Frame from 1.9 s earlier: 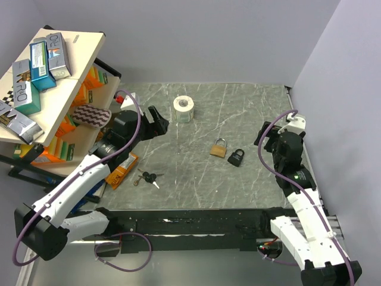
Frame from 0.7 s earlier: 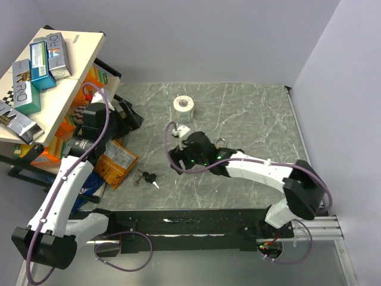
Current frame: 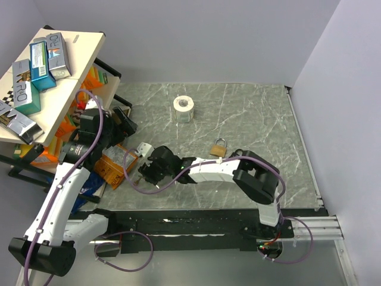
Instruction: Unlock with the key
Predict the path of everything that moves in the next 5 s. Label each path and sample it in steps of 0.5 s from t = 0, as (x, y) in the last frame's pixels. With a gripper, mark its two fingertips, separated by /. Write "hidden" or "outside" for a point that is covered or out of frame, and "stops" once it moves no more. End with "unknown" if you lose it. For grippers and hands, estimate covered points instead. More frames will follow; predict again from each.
bunch of black-headed keys: (149, 178) (149, 178) hidden hidden (195, 142) (194, 141) (187, 139) hidden hidden (178, 139) (182, 138)
robot's left gripper: (117, 136)/(135, 125) (115, 138)/(133, 126) (115, 138)/(133, 126) (117, 137)/(135, 126) (139, 129)/(156, 124) (161, 127)/(171, 122) (169, 136)/(180, 124) (173, 139)/(182, 131) (178, 136)/(180, 135) (179, 134)/(179, 134) (177, 129)/(177, 129)
robot's right gripper: (146, 177)/(154, 166) (144, 179)/(149, 169) (148, 177)/(150, 173) (157, 169)/(157, 169) (184, 143)/(184, 143) (194, 138)/(194, 138) (183, 135)/(183, 135) (180, 137)/(180, 137) (180, 138)/(180, 138) (176, 142)/(182, 138) (190, 126)/(202, 121)

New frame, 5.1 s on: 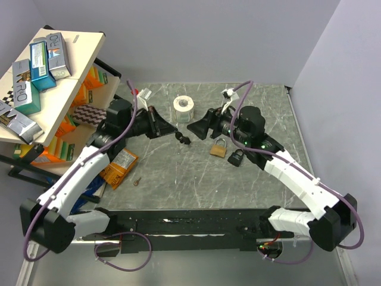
bunch of black-headed keys: (183, 138) (180, 139) (195, 139) (241, 132) (264, 138) (272, 143) (271, 146) (271, 148) (269, 145) (263, 140) (259, 136)
black padlock: (236, 158) (236, 158) (236, 158) (236, 158) (236, 158) (236, 158) (236, 158) (236, 158) (225, 154) (229, 142) (209, 139)
robot's left gripper: (177, 129)/(177, 129) (178, 129)/(178, 129) (180, 130)/(187, 132) (199, 140)/(215, 144) (229, 149)/(244, 158) (227, 154)/(242, 163) (228, 154)/(242, 163) (231, 156)/(239, 163) (224, 157)/(235, 159) (228, 142)/(238, 138) (206, 139)/(218, 138)
robot's right gripper: (187, 126)/(198, 122) (176, 135)/(178, 133) (183, 136)/(183, 136) (243, 125)/(243, 125) (271, 133)/(272, 133) (273, 135)/(273, 135) (272, 137)/(272, 137) (271, 143)/(271, 143) (269, 140)/(269, 140) (264, 133)/(264, 133) (259, 129)/(259, 129)

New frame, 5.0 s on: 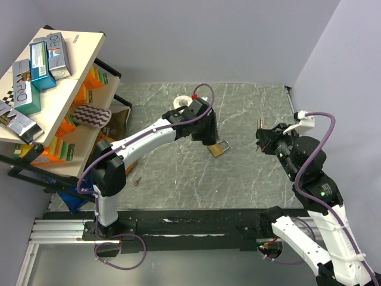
bunch of black-headed keys: (259, 136) (238, 138) (220, 148) (216, 156) (217, 159) (218, 159) (218, 159) (213, 158) (207, 158) stops
black padlock: (209, 139) hidden hidden hidden (169, 151) (175, 160) (178, 160) stops
robot's left gripper: (206, 139)/(218, 138) (166, 141)/(178, 145) (161, 141)/(172, 147) (162, 142)/(174, 147) (162, 154)/(175, 155) (170, 160)/(181, 162) (172, 159)/(191, 160) (182, 138)/(200, 136) (202, 139)/(207, 140) (205, 142)/(207, 142) (206, 143)/(206, 143)
robot's right gripper: (259, 129)/(259, 129) (237, 134)/(238, 134) (219, 144)/(219, 144) (214, 153)/(214, 153) (215, 156)/(215, 155) (217, 154)/(217, 154) (218, 154)/(218, 154) (211, 153)/(211, 153) (205, 153)/(205, 153) (205, 152)/(205, 152) (205, 153)/(209, 149)

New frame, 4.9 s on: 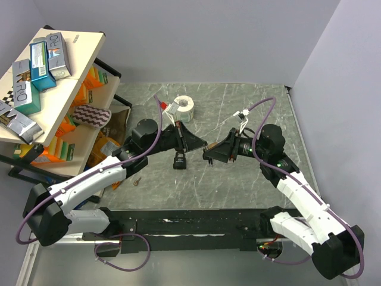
bunch of black-headed keys: (207, 157) (205, 158) (206, 160) (206, 160) (207, 157) (210, 156) (213, 155) (215, 154) (215, 154) (216, 155) (215, 158)
black padlock: (180, 160) (180, 160) (180, 160) (180, 160) (180, 160) (180, 160) (180, 160) (178, 161) (170, 163) (162, 164) (169, 147)
robot's left gripper: (206, 142)/(206, 142) (204, 145)/(204, 145) (205, 143)/(205, 143) (205, 141)/(205, 141) (188, 138)/(202, 135) (168, 149)/(186, 143) (166, 157)/(185, 157) (169, 162)/(185, 162) (168, 162)/(179, 164) (150, 160)/(158, 165) (162, 144)/(173, 147)
robot's right gripper: (205, 153)/(207, 150) (206, 154)/(210, 150) (205, 156)/(206, 154) (205, 155)/(205, 155) (208, 153)/(208, 153) (213, 150)/(213, 150) (215, 151)/(215, 151) (215, 150)/(215, 150) (216, 150)/(216, 150) (217, 153)/(217, 153) (216, 155)/(216, 155)

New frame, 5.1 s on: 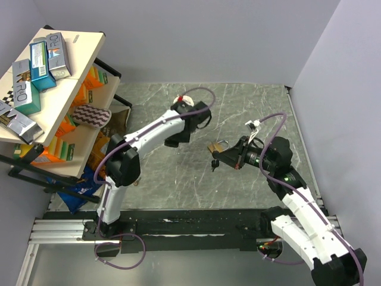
bunch of black-headed keys: (215, 158) (193, 166) (183, 164) (179, 162) (177, 160) (176, 159) (177, 158) (178, 158) stops
robot's left gripper: (165, 139)/(176, 141) (168, 139)/(180, 140) (168, 142)/(180, 141) (167, 144)/(179, 143) (167, 143)/(179, 142) (167, 143)/(178, 142) (167, 141)/(179, 140) (169, 141)/(180, 139) (170, 143)/(181, 140) (170, 137)/(182, 135) (166, 136)/(178, 134)
robot's right gripper: (215, 155)/(215, 155) (194, 162)/(194, 162) (182, 162)/(182, 162) (178, 160)/(178, 160) (177, 158)/(177, 158) (175, 158)/(175, 158) (176, 155)/(176, 155) (178, 155)/(178, 155) stops

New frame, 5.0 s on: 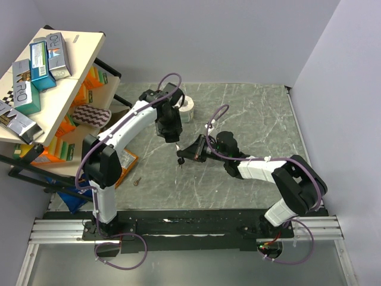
bunch of black-headed keys: (180, 156) (176, 155) (175, 156) (174, 156) (176, 154) (175, 153) (175, 155) (174, 155) (173, 155) stops
robot's right gripper: (179, 154)/(179, 154) (175, 153)/(175, 153) (174, 154)/(174, 154) (174, 153)/(174, 153) (176, 151)/(176, 151) (174, 150)/(174, 150) (175, 151)/(175, 151) (173, 151)/(173, 151) stops

